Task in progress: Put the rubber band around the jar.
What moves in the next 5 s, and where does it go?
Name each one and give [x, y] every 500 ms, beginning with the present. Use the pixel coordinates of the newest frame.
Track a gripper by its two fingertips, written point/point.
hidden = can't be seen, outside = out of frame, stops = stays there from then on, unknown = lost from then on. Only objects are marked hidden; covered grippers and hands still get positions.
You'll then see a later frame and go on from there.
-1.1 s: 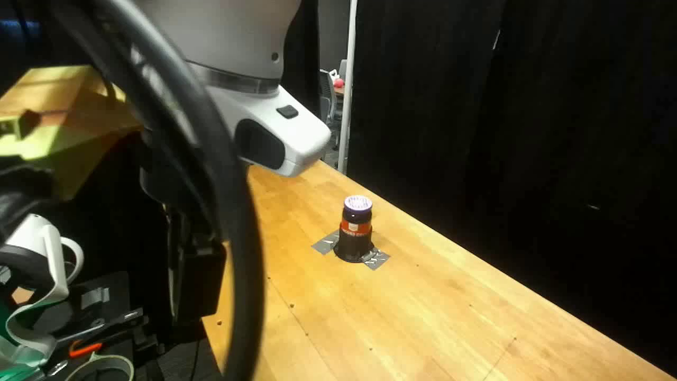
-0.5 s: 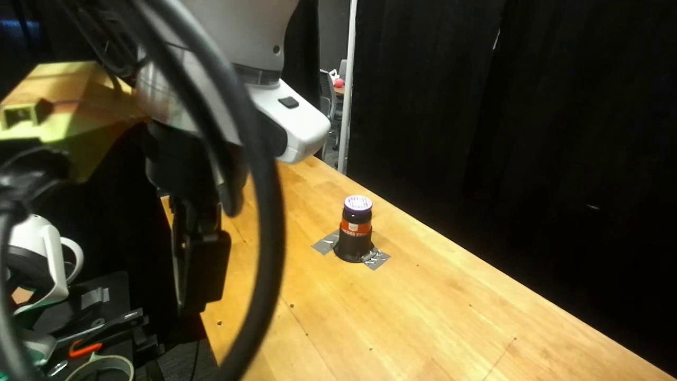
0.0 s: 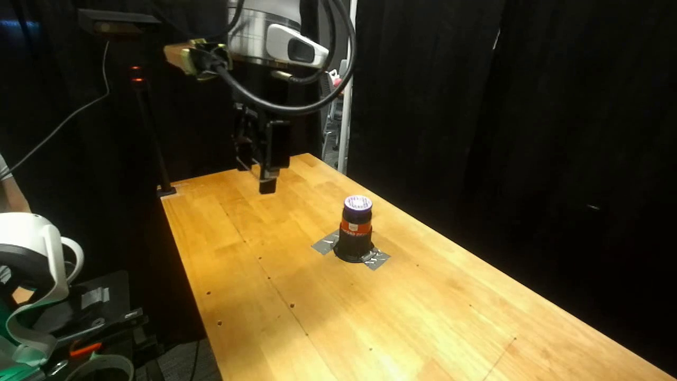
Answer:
thin rubber band: [255, 173] [322, 169] [342, 180] [358, 193] [367, 205] [358, 210] [348, 212] [342, 217] stops
gripper: [268, 193]/[246, 172] [337, 181]/[313, 166] [370, 197]/[347, 181] [382, 208]/[361, 192] [378, 219]/[358, 202] [369, 226]/[351, 207] [355, 229]/[338, 208] [345, 237]/[329, 214] [345, 242]/[329, 220] [330, 244]/[324, 234] [324, 243]/[322, 240]

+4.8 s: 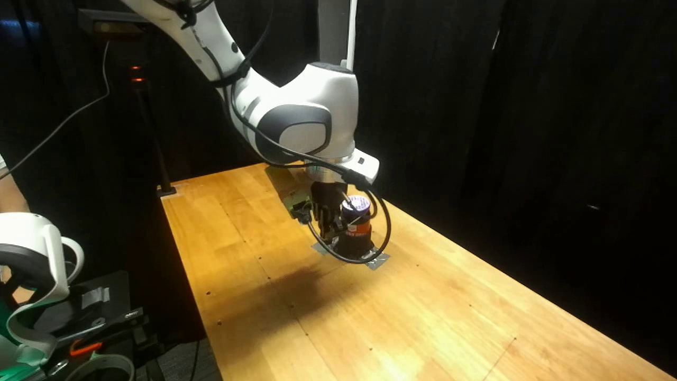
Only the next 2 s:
gripper: [326, 244]/[324, 241] [320, 233]/[317, 229] [310, 212]/[308, 209] [319, 220]/[316, 217] [317, 214]/[314, 211]

